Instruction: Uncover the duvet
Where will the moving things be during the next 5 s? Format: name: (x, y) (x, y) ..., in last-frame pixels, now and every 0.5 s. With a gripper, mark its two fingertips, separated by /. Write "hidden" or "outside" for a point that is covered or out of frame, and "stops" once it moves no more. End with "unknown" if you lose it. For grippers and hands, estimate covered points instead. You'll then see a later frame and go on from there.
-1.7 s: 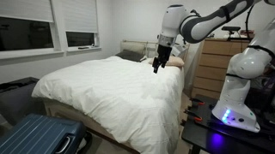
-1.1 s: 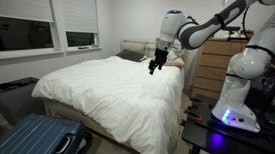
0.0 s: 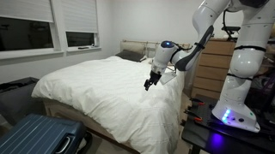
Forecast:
gripper: (154, 85)/(146, 90) (151, 92)/(143, 96) (152, 102)/(144, 107) (153, 106)/(145, 112) (152, 104)/(146, 111) (151, 105)/(146, 112) (151, 107)/(147, 111) (151, 105)/(151, 106) (151, 104)/(151, 104) (147, 95)/(147, 95) (143, 77)/(142, 77)

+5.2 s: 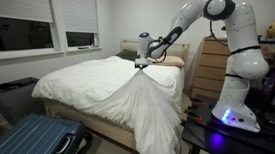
white duvet: (121, 92) (120, 88) (120, 85) (120, 83) stops
gripper: (141, 71)/(141, 71) (141, 56)/(140, 56) (143, 48)/(142, 48) (148, 41)/(148, 41) (158, 38)/(157, 38) (164, 37)/(161, 35) (151, 40)/(145, 37) (139, 44)/(131, 42) (131, 49)/(122, 49) (131, 56)/(122, 57) (135, 63)/(127, 67)

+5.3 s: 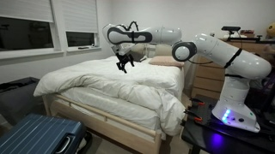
white duvet: (118, 82) (118, 82) (118, 82) (118, 82) (118, 82) (118, 82) (118, 81) (118, 80) (119, 79) (119, 77) (120, 75)
gripper: (133, 67)/(126, 73) (131, 75)/(125, 82) (135, 81)/(128, 88) (139, 86)/(133, 93) (144, 88)/(139, 95) (146, 91)/(144, 94) (141, 90)/(141, 90) (137, 80)/(137, 80) (138, 68)/(138, 68) (140, 55)/(140, 55) (141, 46)/(141, 46)

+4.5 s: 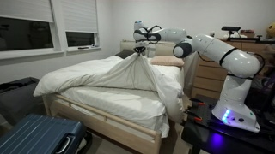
gripper: (140, 56)/(140, 56) (141, 47)/(141, 47) (144, 43)/(143, 43) (148, 37)/(146, 36) (151, 31)/(145, 28) (152, 38)/(144, 37) (156, 43)/(149, 44) (158, 45)/(151, 48) (158, 47)/(152, 50) (158, 47)/(153, 50) (168, 49)/(163, 51)

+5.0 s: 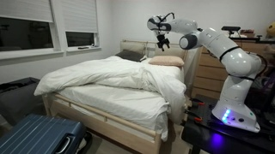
gripper: (168, 49)/(163, 51) (173, 52)/(168, 53) (175, 55)/(171, 55) (174, 60)/(171, 59) (172, 65)/(168, 65) (169, 69)/(166, 69) (168, 72)/(164, 71) (168, 73)/(164, 73) (168, 73)/(163, 73) (169, 75)/(164, 75) (173, 82)/(168, 82)

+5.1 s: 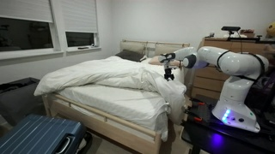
gripper: (173, 83)/(168, 83) (177, 84)/(173, 85) (178, 86)/(175, 87) (174, 86)/(174, 86) (170, 83)/(170, 83) (165, 78)/(165, 78) (159, 73)/(159, 73) (156, 68)/(156, 68) (154, 63)/(154, 63) (153, 60)/(152, 60) (153, 57)/(150, 57)

